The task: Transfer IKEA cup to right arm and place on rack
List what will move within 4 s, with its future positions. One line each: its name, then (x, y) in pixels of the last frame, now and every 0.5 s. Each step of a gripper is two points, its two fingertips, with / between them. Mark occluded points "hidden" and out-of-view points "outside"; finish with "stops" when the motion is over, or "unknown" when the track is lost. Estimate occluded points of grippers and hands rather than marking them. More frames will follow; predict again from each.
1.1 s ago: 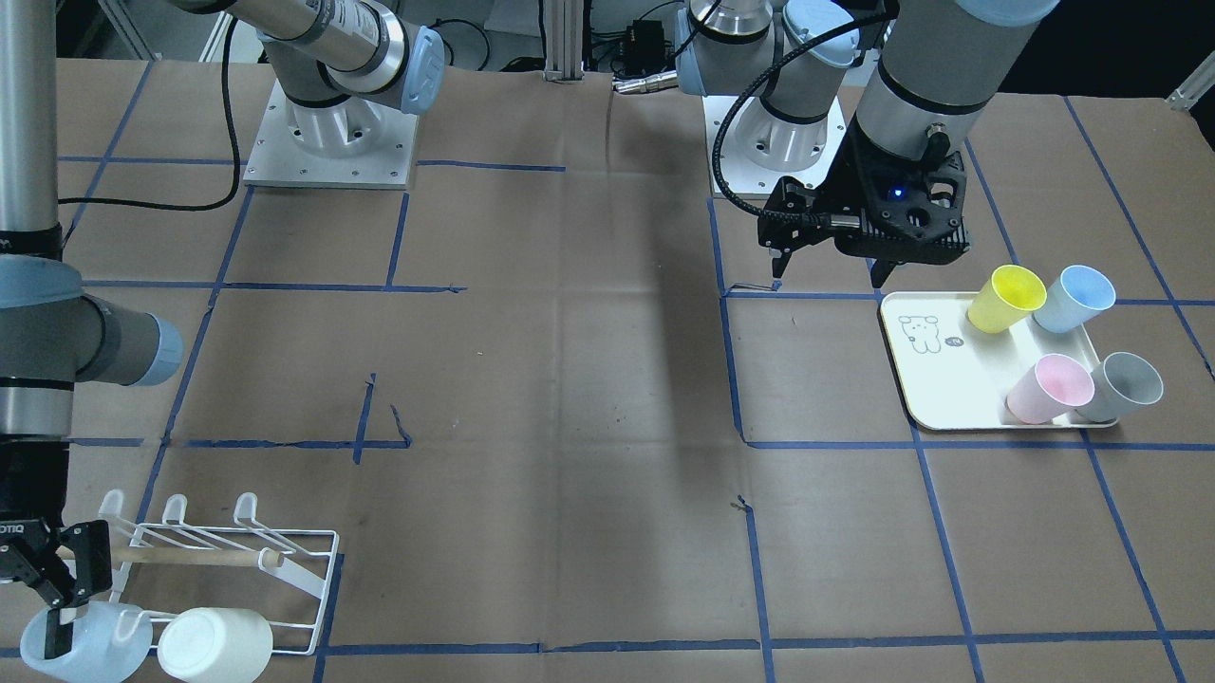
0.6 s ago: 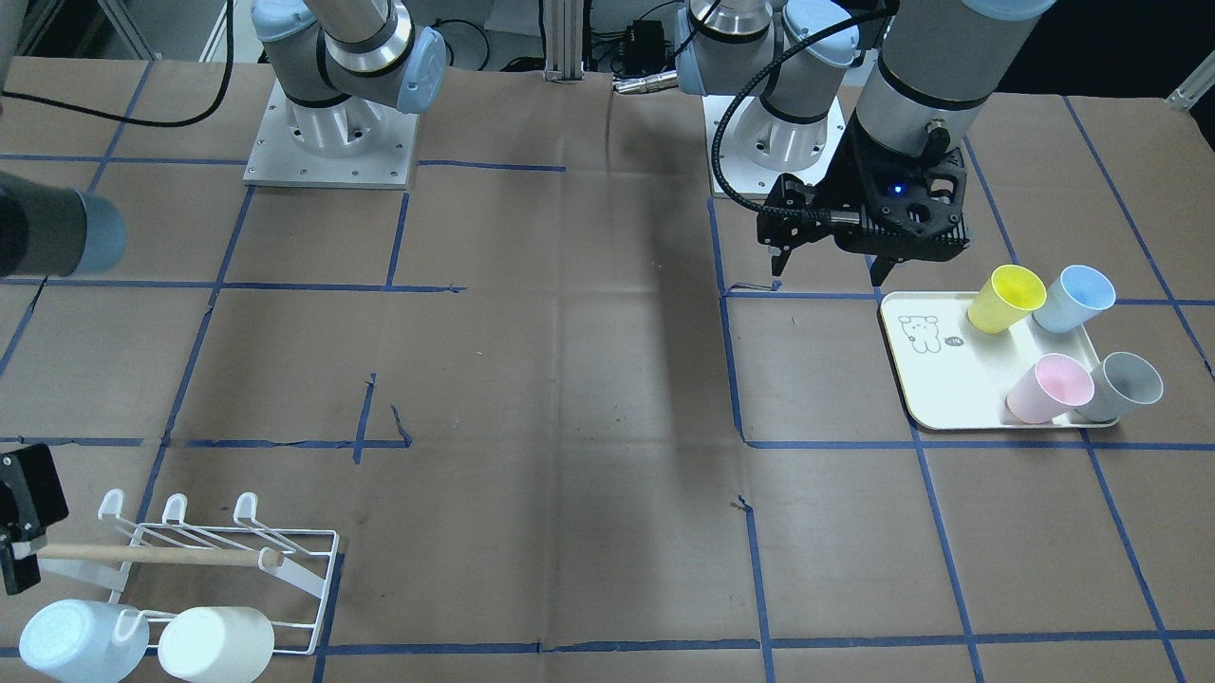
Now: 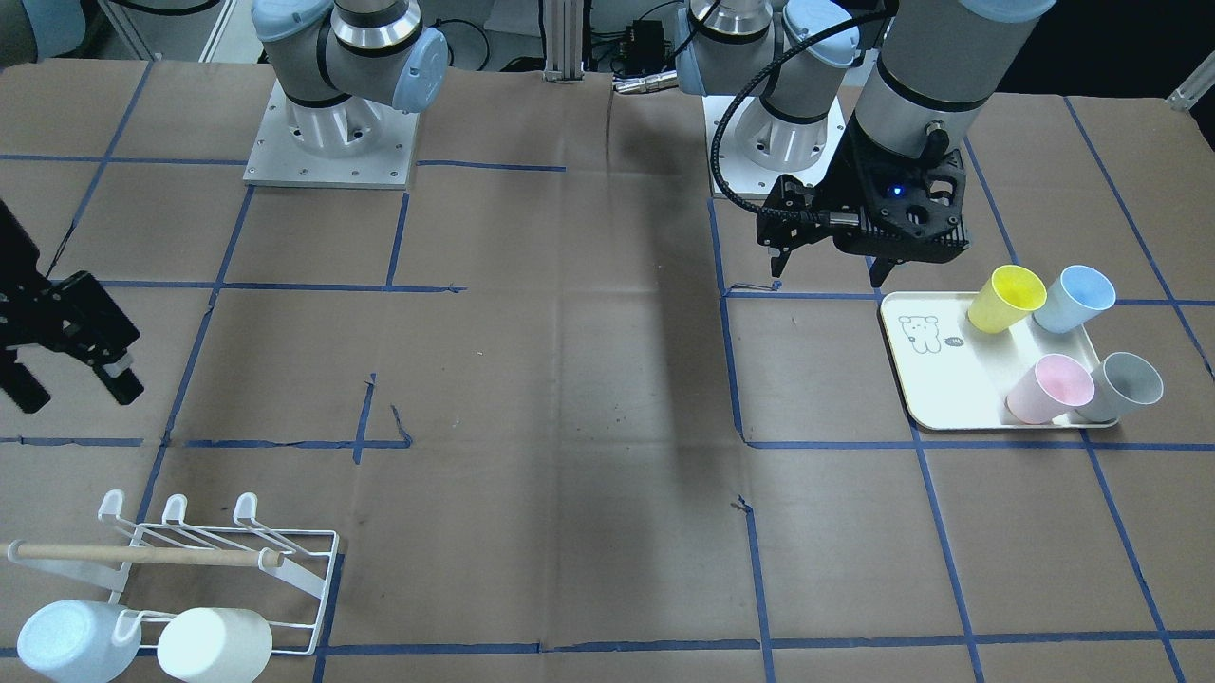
robot's right gripper: (131, 400)/(45, 407) (196, 306)/(117, 303) (257, 288)/(168, 280) (310, 276)/(220, 271) (345, 261)/(251, 261) stops

